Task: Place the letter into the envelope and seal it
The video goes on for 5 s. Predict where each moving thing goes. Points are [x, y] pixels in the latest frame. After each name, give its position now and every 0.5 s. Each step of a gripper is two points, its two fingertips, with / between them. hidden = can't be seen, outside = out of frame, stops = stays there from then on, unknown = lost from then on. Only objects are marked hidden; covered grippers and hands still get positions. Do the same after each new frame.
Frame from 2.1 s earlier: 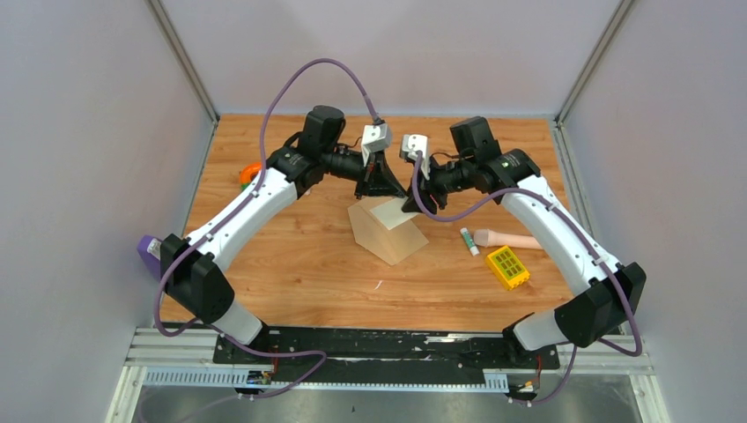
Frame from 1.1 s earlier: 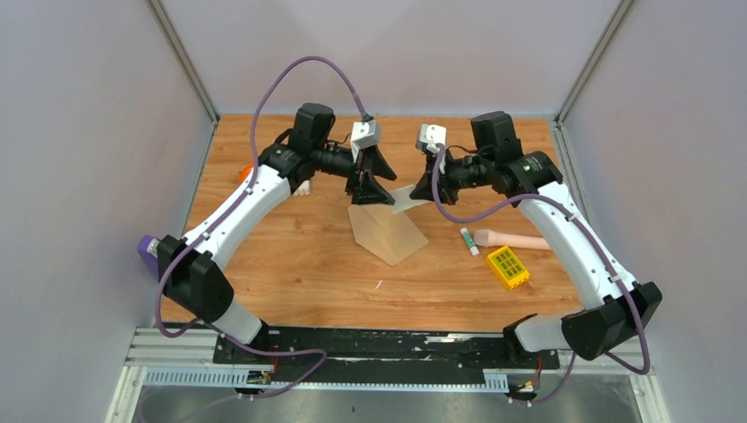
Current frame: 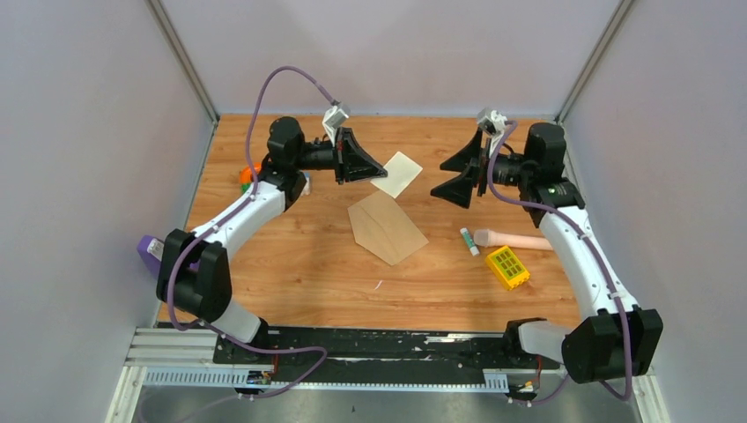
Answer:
cream folded letter: [397, 174] [396, 160] [397, 159] [404, 159] [433, 157] [459, 155] [465, 161] [469, 166] [469, 167] stops
robot's left gripper: [387, 172]/[387, 172] [385, 160]/[385, 160] [387, 160]/[387, 160] [388, 157]/[387, 163] [372, 141]/[379, 165] [367, 166]/[371, 200] [383, 207]/[370, 237] [376, 208]/[362, 238] [366, 206]/[351, 235] [353, 209]/[338, 237] [348, 212]/[333, 239]
robot's right gripper: [431, 190]/[439, 166] [410, 185]/[414, 162] [402, 179]/[402, 163] [403, 167]/[403, 166] [452, 144]/[452, 143] [461, 167]/[462, 166] [469, 174]/[469, 173] [473, 175]/[473, 174] stops

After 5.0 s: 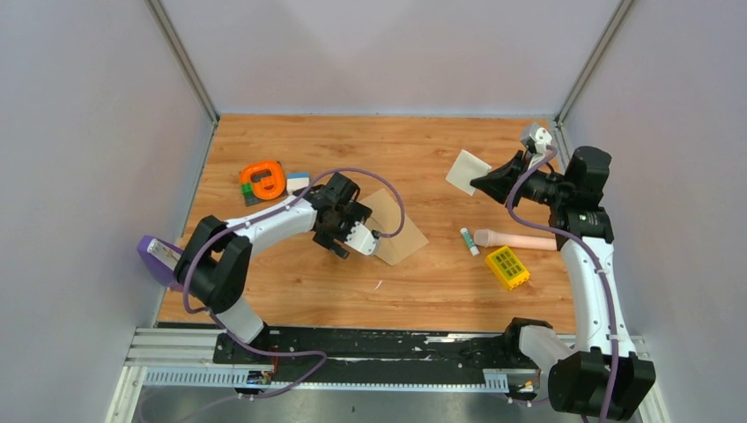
cream folded letter: [468, 172] [468, 173] [470, 173] [479, 168] [487, 164] [500, 156] [513, 148] [526, 140] [523, 140] stops
robot's left gripper: [348, 212]/[332, 239] [362, 211]/[346, 237] [382, 223]/[364, 248] [410, 235]/[391, 260] [433, 233]/[416, 259] [441, 212]/[431, 240] [435, 216]/[427, 246] [417, 176]/[417, 209] [367, 152]/[373, 180] [364, 156]/[367, 184] [362, 164]/[361, 192]
robot's right gripper: [471, 180]/[472, 180] [471, 182]/[472, 181] [473, 181]/[474, 180] [481, 179]/[482, 178] [490, 173]/[491, 173] [505, 163]/[506, 162] [519, 153]/[520, 153] [524, 150]/[525, 149] [522, 151]/[523, 151] stops

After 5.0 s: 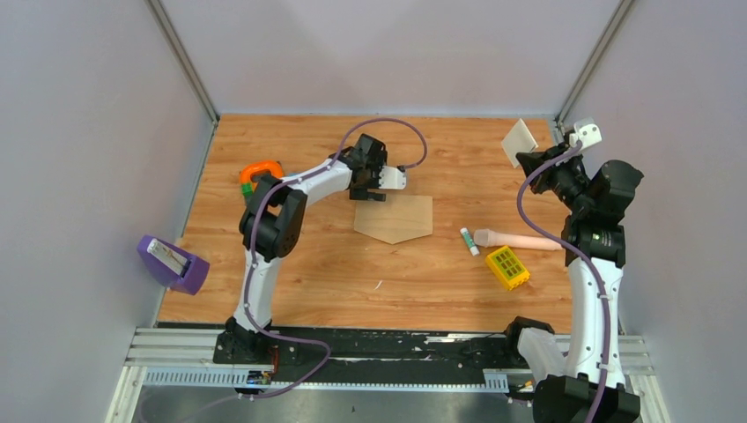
cream folded letter: [518, 143] [518, 143] [517, 144] [520, 144] [522, 144] [523, 144] [523, 144] [521, 145] [516, 148] [498, 154] [464, 164]
brown envelope: [393, 216] [396, 220] [398, 223] [398, 223] [398, 223] [398, 223] [398, 224] [393, 229] [389, 233] stops
robot's left gripper: [362, 164]/[361, 192] [361, 183]/[358, 211] [364, 187]/[360, 216] [422, 167]/[417, 199] [448, 181]/[440, 210] [455, 187]/[444, 215] [442, 175]/[431, 202] [416, 164]/[408, 191] [380, 171]/[377, 199] [358, 141]/[369, 169] [342, 153]/[360, 179]
robot's right gripper: [518, 153]/[519, 153] [517, 154]/[518, 154] [516, 154]/[517, 154] [518, 154]/[519, 154] [521, 154]/[522, 154] [522, 154]/[523, 154] [522, 154]/[523, 154] [521, 155]/[521, 155] [517, 156]/[518, 156] [504, 162]/[504, 162] [472, 168]/[472, 168]

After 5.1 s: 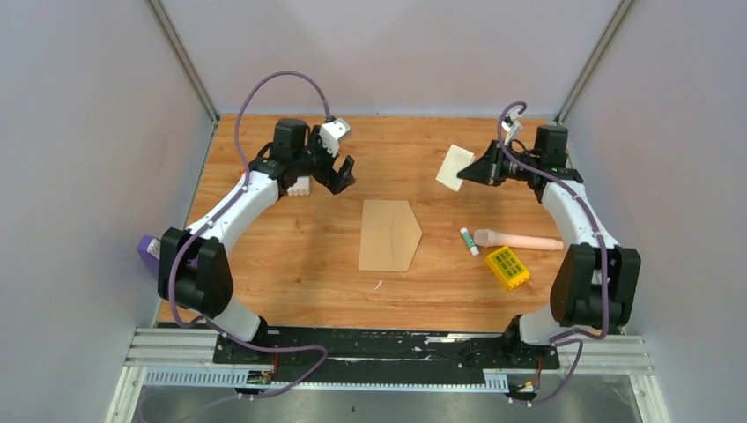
cream folded letter: [455, 167] [423, 195] [410, 217] [407, 228] [406, 233] [406, 233] [405, 233] [404, 233] [408, 228] [417, 217] [412, 226]
robot's left gripper: [335, 160]/[355, 180] [347, 194]/[363, 206] [342, 210]/[361, 216] [346, 212]/[364, 214] [350, 217]/[367, 219] [353, 227]/[371, 229] [362, 226]/[379, 228] stops
robot's right gripper: [459, 174]/[459, 174] [427, 199]/[427, 199] [417, 222]/[417, 222] [411, 231]/[412, 231] [411, 235]/[412, 235] [412, 235]/[412, 235] [411, 234]/[411, 234] [408, 236]/[409, 237] [408, 237]/[409, 237] [421, 219]/[421, 220] [415, 228]/[416, 228]

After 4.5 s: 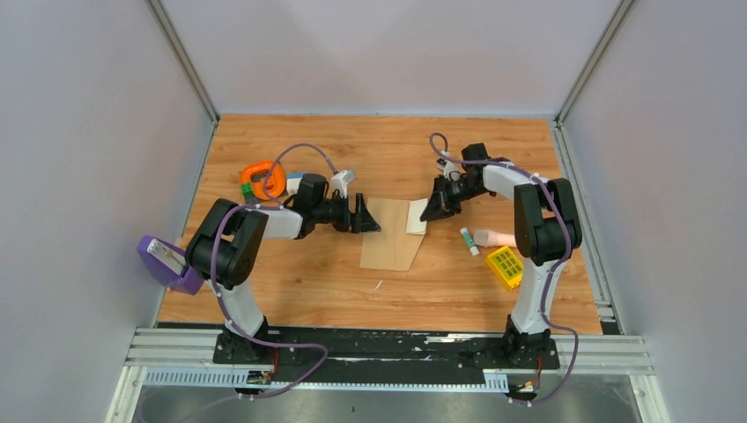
cream folded letter: [418, 216] [412, 227] [408, 232] [405, 234] [403, 235] [402, 234] [399, 234] [398, 234] [397, 234] [401, 233] [404, 233]
robot's right gripper: [421, 220]/[421, 220] [415, 228]/[416, 229] [411, 236]/[412, 237] [410, 237]/[411, 237] [409, 237]/[409, 238] [408, 237]/[409, 238] [406, 236]/[406, 237] [402, 238]/[402, 238] [400, 234]/[403, 237] [400, 232]/[407, 237] [404, 232]/[411, 236]

